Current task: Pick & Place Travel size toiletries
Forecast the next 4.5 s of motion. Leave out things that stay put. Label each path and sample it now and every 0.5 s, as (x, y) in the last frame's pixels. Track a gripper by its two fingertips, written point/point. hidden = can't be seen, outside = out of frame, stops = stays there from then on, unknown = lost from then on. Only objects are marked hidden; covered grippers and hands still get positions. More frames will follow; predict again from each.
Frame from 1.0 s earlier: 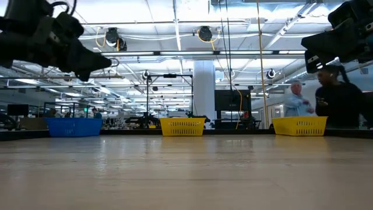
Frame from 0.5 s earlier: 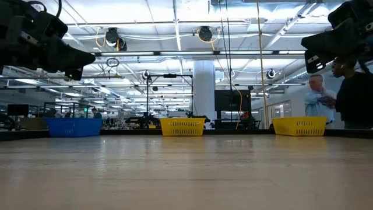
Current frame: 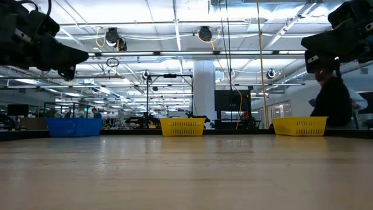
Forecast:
robot's left gripper: (88, 55)/(88, 55) (92, 63)/(91, 62) (91, 61)/(91, 60) (86, 51)/(85, 51) (87, 46)/(87, 46) stops

